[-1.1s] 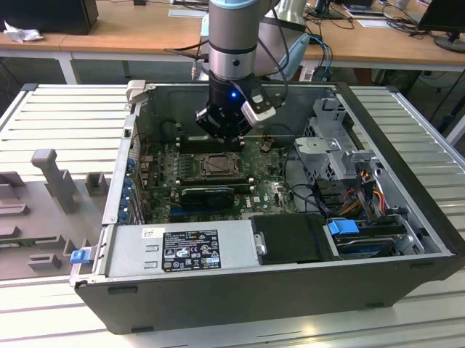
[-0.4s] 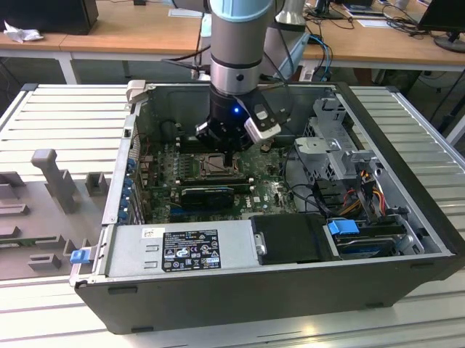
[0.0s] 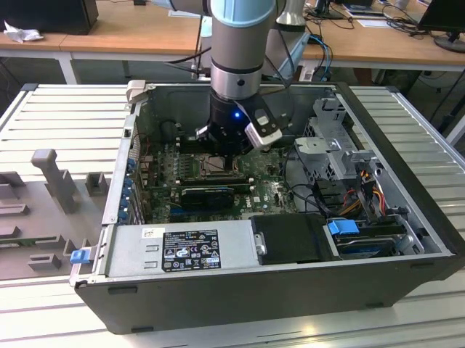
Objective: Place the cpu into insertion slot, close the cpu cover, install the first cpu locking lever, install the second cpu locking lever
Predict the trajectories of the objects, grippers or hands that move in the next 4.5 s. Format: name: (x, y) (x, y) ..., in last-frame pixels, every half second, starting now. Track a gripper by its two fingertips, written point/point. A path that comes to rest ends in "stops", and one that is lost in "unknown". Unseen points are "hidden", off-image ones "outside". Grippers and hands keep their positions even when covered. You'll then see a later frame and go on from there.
metal cpu locking lever: (219, 167) (219, 168) (218, 170) (217, 173) (217, 175) stops
gripper: (228, 169)/(228, 169) (224, 170)/(224, 171) (215, 177)/(215, 177) (210, 179)/(210, 179) (201, 179)/(201, 179) (201, 178)/(200, 178) (200, 177)/(200, 177) (199, 177)/(199, 177) (198, 175)/(198, 175) (198, 169)/(198, 169)

